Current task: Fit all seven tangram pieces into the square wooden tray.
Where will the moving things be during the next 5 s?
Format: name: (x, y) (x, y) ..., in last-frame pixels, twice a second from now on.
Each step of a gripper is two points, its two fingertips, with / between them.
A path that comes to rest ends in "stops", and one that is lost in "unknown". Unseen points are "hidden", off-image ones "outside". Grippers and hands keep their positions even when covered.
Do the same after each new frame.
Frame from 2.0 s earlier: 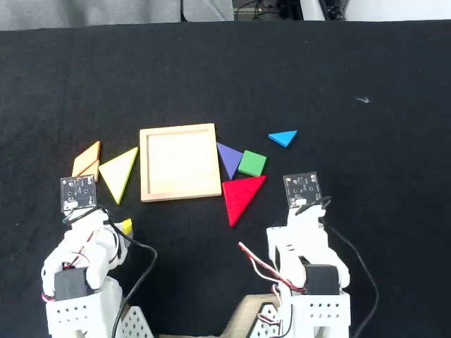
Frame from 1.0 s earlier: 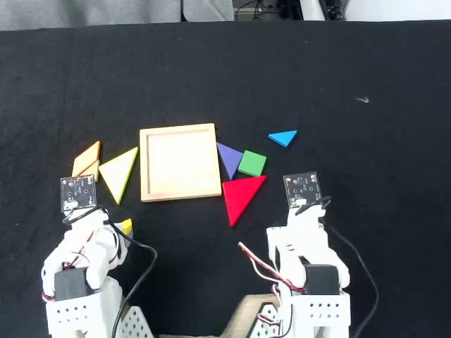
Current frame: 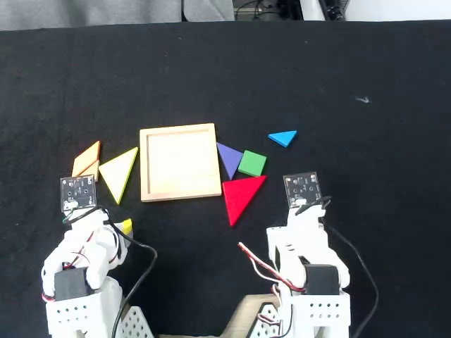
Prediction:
left gripper: (93, 217)/(130, 220) (93, 217)/(130, 220) (93, 217)/(130, 220) (93, 217)/(130, 220) (93, 217)/(130, 220) (98, 217)/(135, 220) (123, 218)/(160, 227) (111, 211)/(148, 218) (100, 203)/(135, 209) (89, 193)/(125, 197) (86, 171)/(124, 172)
right gripper: (290, 211)/(300, 209) (290, 211)/(300, 209) (290, 211)/(300, 209) (290, 211)/(300, 209) (290, 211)/(300, 209) (290, 211)/(300, 209) (290, 211)/(300, 209) (290, 194)/(299, 193) (289, 177)/(298, 177) (290, 164)/(299, 164) (298, 161)/(309, 161)

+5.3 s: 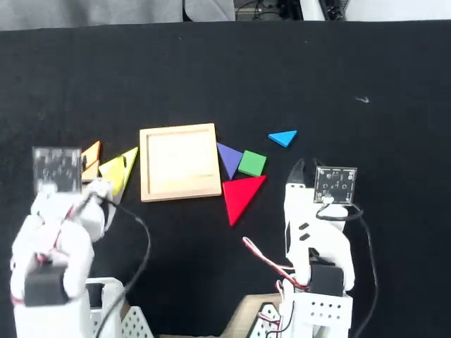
left gripper: (83, 158)/(123, 156) (83, 170)/(120, 166) (83, 179)/(117, 173) (85, 182)/(119, 174) stops
right gripper: (302, 159)/(314, 159) (290, 165)/(302, 163) (272, 165)/(284, 163) (257, 172)/(267, 168) (254, 187)/(264, 183) (258, 185)/(268, 181) (263, 183)/(273, 179) (259, 183)/(269, 177) (264, 186)/(273, 181) stops

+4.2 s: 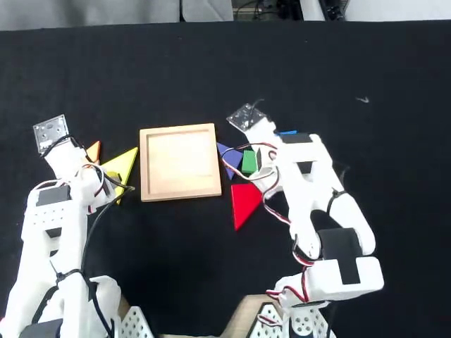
large red triangle: (247, 199) (246, 199) (245, 200) (243, 201) (242, 202) (239, 215) (238, 218) (238, 218) (238, 218) (233, 213) (225, 206)
right gripper: (266, 189)/(276, 183) (265, 189)/(275, 183) (264, 189)/(274, 183) (264, 189)/(273, 183) (258, 186)/(268, 181) (253, 201)/(262, 194) (247, 214)/(259, 202) (242, 221)/(252, 202) (239, 228)/(243, 202) (232, 226)/(235, 197) (224, 218)/(227, 190)

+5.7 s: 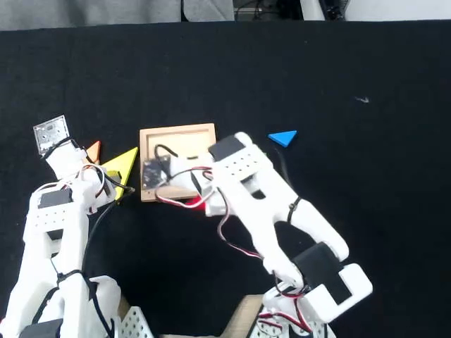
large red triangle: (213, 195) (186, 177) (175, 175) (176, 178) (177, 178) (178, 178) (178, 178) (181, 181) stops
left gripper: (85, 182)/(119, 173) (72, 190)/(103, 178) (54, 201)/(83, 186) (54, 201)/(83, 186) (54, 201)/(83, 186) (54, 201)/(83, 186) (54, 201)/(83, 186) (54, 201)/(83, 186) (59, 198)/(89, 184) (80, 191)/(113, 184) (90, 187)/(124, 183)
right gripper: (212, 207)/(215, 180) (185, 188)/(187, 161) (175, 186)/(176, 159) (176, 189)/(178, 162) (177, 190)/(178, 160) (172, 177)/(175, 150) (170, 169)/(179, 148) (172, 167)/(181, 147) (217, 135)/(229, 123) (255, 157)/(272, 149) (253, 187)/(270, 179)

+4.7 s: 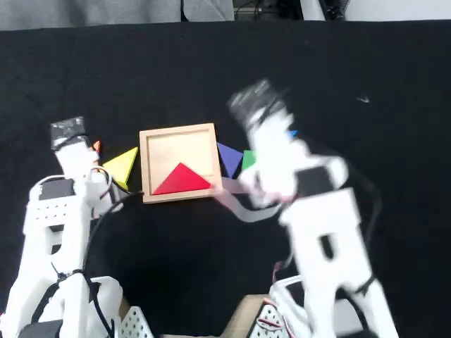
large yellow triangle: (118, 173) (118, 173) (118, 173) (118, 173) (118, 173) (118, 173) (118, 173) (118, 173) (118, 173) (116, 180) (115, 184)
left gripper: (91, 188)/(125, 184) (89, 187)/(123, 182) (87, 185)/(121, 180) (101, 174)/(136, 175) (103, 175)/(138, 176) (93, 167)/(113, 165) (97, 158)/(109, 157) (110, 155)/(121, 152) (116, 157)/(126, 154) (119, 166)/(130, 162) (127, 177)/(138, 175)
right gripper: (261, 184)/(278, 176) (248, 189)/(265, 181) (235, 194)/(251, 187) (240, 195)/(255, 188) stops

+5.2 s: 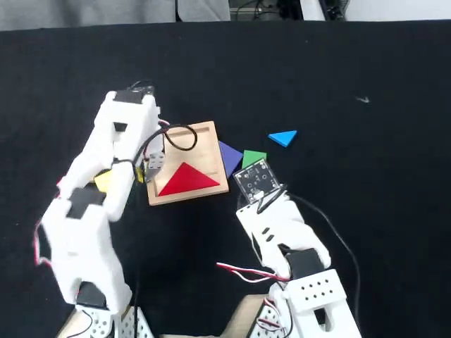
large yellow triangle: (114, 184) (114, 184) (114, 184) (114, 184) (113, 187) (110, 194) (106, 196) stops
left gripper: (130, 181)/(141, 181) (113, 167)/(123, 165) (113, 165)/(123, 163) (113, 162)/(124, 160) (114, 171)/(125, 169) (115, 181)/(126, 179) (116, 196)/(126, 196) (108, 213)/(118, 213) (107, 188)/(118, 187) (86, 202)/(97, 200) (65, 216)/(75, 213)

